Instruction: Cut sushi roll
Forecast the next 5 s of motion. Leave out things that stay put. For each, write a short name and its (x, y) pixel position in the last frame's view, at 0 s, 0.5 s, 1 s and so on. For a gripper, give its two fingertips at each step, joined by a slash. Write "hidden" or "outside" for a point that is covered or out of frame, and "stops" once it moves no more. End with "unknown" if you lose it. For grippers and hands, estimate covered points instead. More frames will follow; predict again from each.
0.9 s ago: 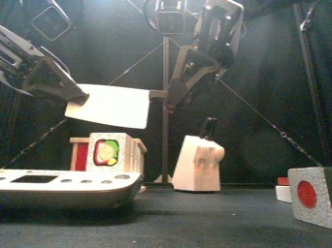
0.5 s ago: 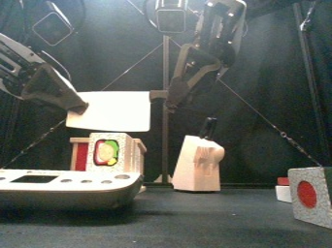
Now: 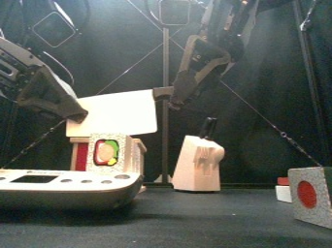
toy cleaver with white blade: (117, 112) (115, 112) (114, 113) (112, 118) (110, 127) (108, 135) (105, 144) (102, 145) (102, 133) (104, 115) (105, 104)
toy sushi piece with multicolored filling: (110, 153) (110, 153) (110, 153) (110, 153) (109, 153) (108, 153) (108, 152) (105, 152) (102, 151) stops
left gripper: (85, 116)/(83, 114) (83, 117)/(82, 114) (82, 117)/(80, 114) (80, 121)/(78, 119) (78, 128)/(76, 126) (76, 135)/(75, 133) (73, 141)/(71, 138) (68, 142)/(67, 139) (68, 130)/(67, 127) (72, 113)/(70, 111) (74, 103)/(72, 100)
right gripper: (174, 105)/(177, 107) (174, 105)/(177, 108) (173, 106)/(177, 109) (173, 113)/(176, 116) (173, 124)/(176, 126) (172, 133)/(175, 135) (171, 142)/(174, 144) (169, 143)/(173, 146) (169, 131)/(172, 134) (169, 113)/(172, 116) (169, 101)/(172, 105)

